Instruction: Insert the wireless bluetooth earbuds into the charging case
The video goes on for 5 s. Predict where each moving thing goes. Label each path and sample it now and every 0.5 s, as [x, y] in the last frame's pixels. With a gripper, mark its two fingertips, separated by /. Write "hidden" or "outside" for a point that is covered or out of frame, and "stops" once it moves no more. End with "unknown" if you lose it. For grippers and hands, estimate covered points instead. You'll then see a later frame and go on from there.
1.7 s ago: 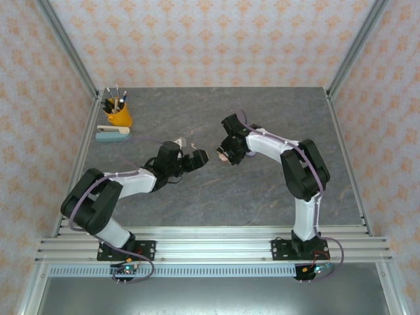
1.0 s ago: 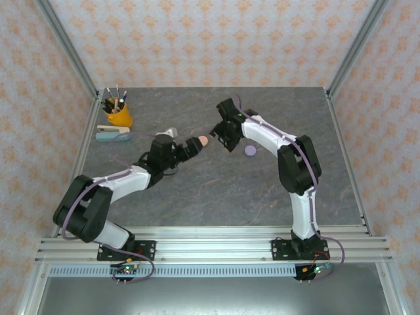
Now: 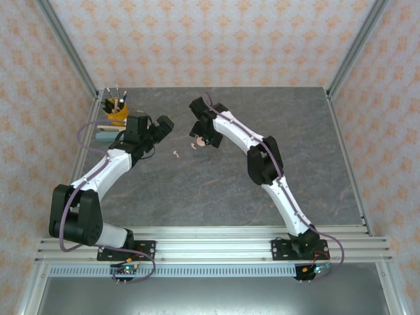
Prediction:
pink round charging case: [202, 141] [203, 142] [206, 146] [220, 165] [230, 179] [229, 179] [229, 179] [229, 177] [229, 175] stops
robot's left gripper: [154, 138]/[169, 124] [156, 139]/[171, 124] [157, 140]/[171, 125] [156, 139]/[170, 124] [159, 146]/[174, 131] [161, 146]/[175, 131] [161, 147]/[176, 133] [161, 147]/[176, 133] [163, 148]/[177, 133] [164, 148]/[179, 134] [166, 148]/[181, 134]
robot's right gripper: [197, 137]/[212, 144] [199, 138]/[212, 143] [203, 143]/[213, 147] [219, 167]/[229, 169] [224, 176]/[238, 178] [224, 176]/[237, 180] [224, 176]/[236, 180] [225, 173]/[235, 173] stops

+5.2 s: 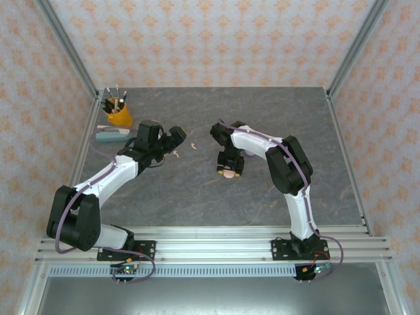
pink round charging case: [229, 173] [229, 171] [229, 168] [228, 164] [229, 165] [231, 167] [232, 167] stops
robot's left gripper: [167, 149]/[183, 135] [173, 160]/[189, 149] [191, 166]/[206, 158] [197, 168]/[212, 161] [199, 169]/[214, 163] [201, 168]/[216, 162] [201, 167]/[216, 160] [201, 167]/[216, 160] [201, 167]/[217, 160] stops
robot's right gripper: [225, 173]/[235, 175] [225, 169]/[235, 173] [226, 166]/[234, 171] [226, 161]/[234, 166] [226, 162]/[234, 167] [228, 166]/[238, 170] [229, 164]/[241, 168] stops

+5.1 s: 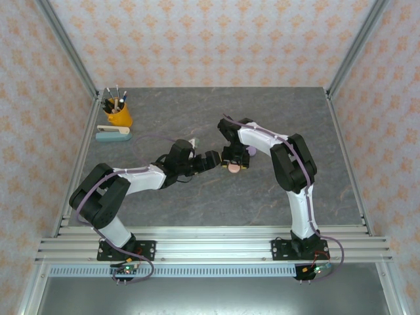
pink round charging case: [234, 167] [234, 167] [234, 168] [234, 169] [234, 169] [234, 169] [234, 169] [234, 169] [233, 168] [232, 163] [230, 160]
robot's right gripper: [227, 167]/[241, 168] [228, 167]/[241, 168] [229, 167]/[240, 169] [228, 167]/[241, 170] [228, 168]/[241, 171] [228, 170]/[240, 172] [228, 171]/[241, 171] [228, 171]/[240, 171] [228, 171]/[238, 172] [229, 161]/[237, 165] [228, 158]/[235, 164]

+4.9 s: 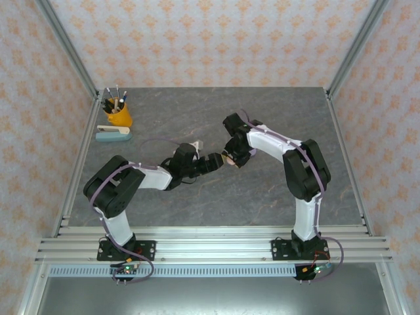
robot's left gripper: [209, 166]/[223, 161] [215, 165]/[226, 161] [220, 164]/[229, 160] [222, 162]/[230, 158] [223, 160]/[230, 156] [225, 159]/[230, 155] [227, 158]/[231, 155] [229, 156]/[231, 154] [228, 157]/[230, 156] [226, 160]/[228, 159] [225, 162]/[227, 161]
robot's right gripper: [228, 158]/[236, 164] [228, 157]/[234, 164] [226, 156]/[232, 163] [226, 155]/[231, 162] [225, 152]/[230, 159] [226, 152]/[231, 160] [227, 152]/[231, 160] [227, 151]/[232, 159] [227, 152]/[231, 160] [224, 154]/[231, 165] [238, 146]/[246, 158]

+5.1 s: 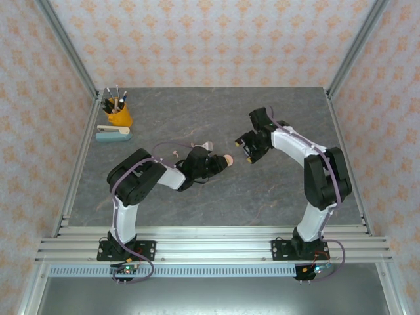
pink round charging case: [228, 160] [226, 165] [227, 165] [226, 165] [226, 165] [226, 166] [223, 162] [213, 140] stops
robot's left gripper: [225, 163]/[227, 162] [224, 168]/[226, 167] [224, 169]/[226, 168] [224, 169]/[227, 167] [224, 168]/[227, 167] [224, 168]/[228, 166] [222, 165]/[224, 164] [211, 142]/[214, 141] [212, 145]/[214, 144] [211, 141]/[213, 140] [213, 138]/[215, 137]
robot's right gripper: [239, 147]/[247, 158] [232, 151]/[239, 159] [229, 157]/[234, 163] [228, 157]/[233, 164] [227, 158]/[232, 164] [226, 159]/[231, 165] [230, 155]/[235, 162] [225, 134]/[234, 141] [216, 142]/[224, 146] [221, 145]/[228, 150] [227, 140]/[233, 144]

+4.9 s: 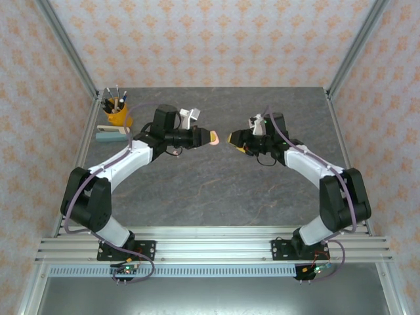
pink round charging case: [213, 138] [215, 137] [217, 136] [219, 136] [219, 138] [220, 138] [224, 135] [225, 131] [221, 134] [217, 140] [215, 138]
robot's left gripper: [212, 139]/[214, 138] [215, 137]/[217, 136] [216, 137]/[218, 136] [218, 136]/[220, 136] [218, 139]/[220, 138] [219, 139]/[221, 139] [217, 139]/[225, 136] [202, 126]/[215, 126] [202, 139]/[213, 138] [205, 141]/[213, 140] [207, 144]/[212, 143]
robot's right gripper: [228, 141]/[234, 145] [225, 139]/[230, 142] [223, 136]/[227, 139] [222, 139]/[225, 141] [222, 140]/[224, 142] [224, 141]/[224, 141] [228, 139]/[228, 139] [230, 132]/[230, 132] [227, 134]/[227, 134] [224, 138]/[224, 138] [221, 136]/[221, 136]

